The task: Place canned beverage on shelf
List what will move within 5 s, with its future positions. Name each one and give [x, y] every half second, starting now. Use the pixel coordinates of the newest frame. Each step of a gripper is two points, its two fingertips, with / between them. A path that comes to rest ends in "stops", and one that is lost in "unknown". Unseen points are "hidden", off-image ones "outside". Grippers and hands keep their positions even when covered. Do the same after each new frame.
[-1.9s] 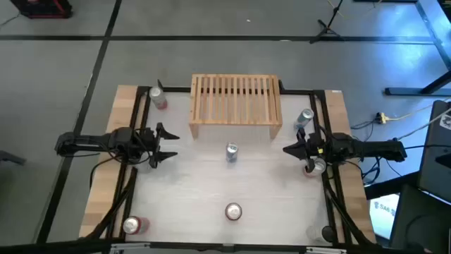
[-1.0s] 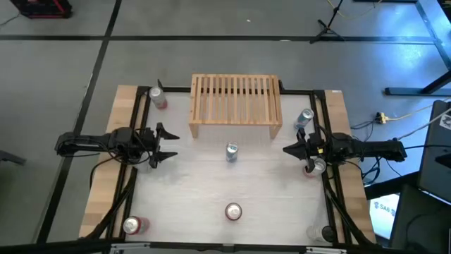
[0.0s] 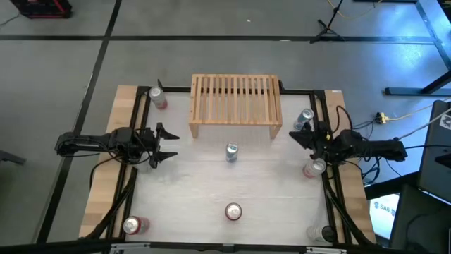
robot's left gripper: [180, 139]/[178, 154] [172, 124]/[171, 139] [162, 110]/[158, 121] [161, 111]/[155, 120] [160, 108]/[156, 116] [160, 107]/[155, 114] [161, 108]/[156, 114] [166, 111]/[162, 117] [176, 110]/[178, 122] stops
robot's right gripper: [289, 134]/[289, 133] [299, 108]/[300, 108] [314, 92]/[314, 92] [309, 96]/[318, 93] [304, 106]/[316, 103] [305, 112]/[318, 110] [306, 114]/[319, 112] [305, 115]/[318, 114] [304, 114]/[317, 113] [303, 112]/[316, 110] [300, 113]/[313, 112]

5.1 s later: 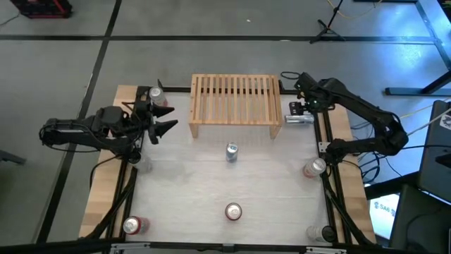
silver and blue slim can: [299, 119] [298, 121] [298, 123] [300, 124] [301, 122] [301, 115] [303, 99] [294, 81] [265, 89] [237, 110] [222, 118]
robot's left gripper: [176, 110]/[179, 121] [176, 110]/[179, 121] [176, 109]/[179, 120] [175, 107]/[179, 118] [175, 107]/[179, 118] [175, 107]/[179, 118] [175, 107]/[179, 117] [186, 112]/[189, 124] [194, 111]/[197, 124] [214, 119]/[211, 131] [223, 122]/[217, 135]
robot's right gripper: [300, 113]/[313, 111] [300, 118]/[309, 110] [297, 126]/[303, 117] [298, 129]/[302, 119] [297, 128]/[300, 121] [297, 119]/[301, 112] [302, 101]/[309, 95] [290, 85]/[296, 79] [260, 96]/[262, 88] [233, 118]/[233, 109] [220, 125]/[218, 117]

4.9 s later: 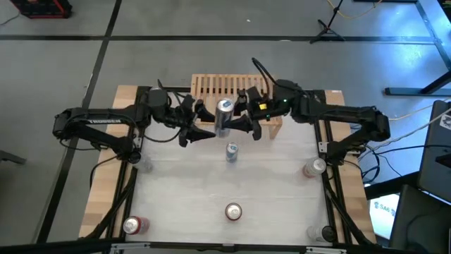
silver and blue slim can: [223, 118] [219, 119] [219, 114] [213, 97] [214, 99] [216, 101] [226, 102] [257, 100] [275, 97] [272, 98] [276, 90]
robot's left gripper: [221, 121]/[216, 134] [227, 127]/[220, 139] [224, 118]/[223, 126] [214, 100]/[220, 107] [215, 101]/[220, 109] [218, 103]/[223, 111] [215, 107]/[220, 118] [211, 123]/[210, 136] [211, 122]/[211, 134] [211, 123]/[211, 134] [211, 120]/[212, 131]
robot's right gripper: [222, 125]/[220, 116] [218, 126]/[214, 118] [222, 123]/[219, 111] [218, 102]/[224, 90] [209, 97]/[215, 85] [210, 93]/[216, 82] [223, 92]/[225, 83] [265, 93]/[266, 84] [270, 95]/[270, 86] [267, 96]/[266, 87] [271, 89]/[270, 81]

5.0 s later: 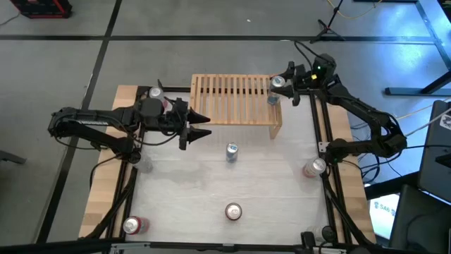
robot's left gripper: [211, 120]/[212, 131] [211, 117]/[212, 128] [211, 118]/[212, 128] [211, 117]/[212, 128] [210, 130]/[212, 141] [210, 146]/[213, 158] [208, 150]/[211, 161] [218, 152]/[220, 163] [222, 152]/[223, 163] [225, 156]/[225, 167] [218, 156]/[217, 168]
robot's right gripper: [271, 89]/[270, 81] [269, 92]/[268, 84] [270, 91]/[268, 80] [271, 78]/[269, 67] [255, 128]/[250, 115] [246, 163]/[247, 150] [245, 172]/[247, 160] [239, 167]/[243, 156] [230, 160]/[233, 149] [226, 161]/[228, 149] [228, 158]/[230, 149]

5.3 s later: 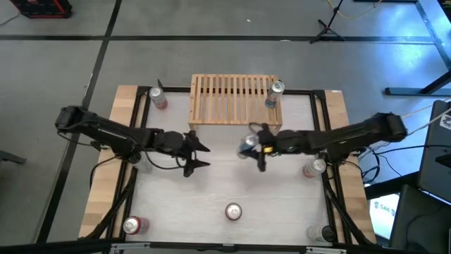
silver and blue slim can: [247, 147] [261, 130] [274, 113] [273, 110] stops
robot's right gripper: [240, 150]/[242, 141] [267, 119]/[272, 111] [267, 114]/[272, 106] [265, 113]/[270, 105] [265, 113]/[271, 104] [266, 111]/[272, 102] [266, 113]/[273, 104] [264, 113]/[271, 104] [264, 114]/[270, 105] [264, 115]/[273, 104] [266, 106]/[275, 94]

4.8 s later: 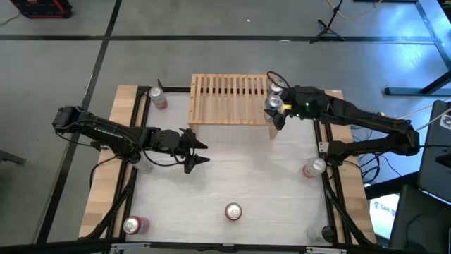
white and pink can: [314, 168] [314, 168] [314, 168] [314, 168] [314, 168] [314, 168] [314, 168] [314, 168] [314, 168] hidden [295, 170]
robot's left gripper: [208, 148]/[210, 160] [210, 149]/[211, 159] [199, 142]/[201, 155] [153, 143]/[160, 154] [166, 150]/[172, 162] [173, 152]/[177, 166] stops
robot's right gripper: [265, 110]/[273, 98] [268, 99]/[276, 87] [265, 116]/[266, 103] [247, 148]/[248, 132] [253, 166]/[253, 150] [290, 171]/[300, 161] [306, 165]/[320, 157] [313, 167]/[326, 159] [312, 169]/[325, 162] [311, 170]/[321, 163] [289, 173]/[296, 164]

